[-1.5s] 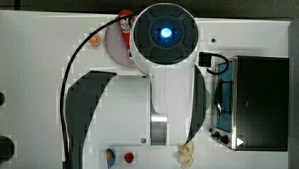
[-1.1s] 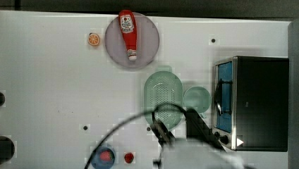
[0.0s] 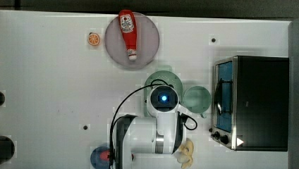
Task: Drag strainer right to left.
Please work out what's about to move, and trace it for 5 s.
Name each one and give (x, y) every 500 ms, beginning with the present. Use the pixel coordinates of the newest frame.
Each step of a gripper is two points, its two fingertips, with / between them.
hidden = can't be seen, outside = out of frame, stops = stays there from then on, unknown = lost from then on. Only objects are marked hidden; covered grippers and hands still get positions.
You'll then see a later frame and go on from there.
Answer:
green oval strainer: (164, 100) (164, 100) (156, 102) (143, 103) (126, 106) (110, 101) (95, 102) (79, 103) (69, 102) (66, 103) (64, 104)
gripper: (162, 125)/(154, 105) (154, 110)/(151, 90) (146, 117)/(145, 98) (138, 113)/(136, 95) (119, 114)/(119, 96) (97, 109)/(96, 90) (83, 114)/(83, 95) (66, 113)/(66, 94) (55, 110)/(55, 91) (54, 113)/(54, 94) (63, 114)/(59, 95)

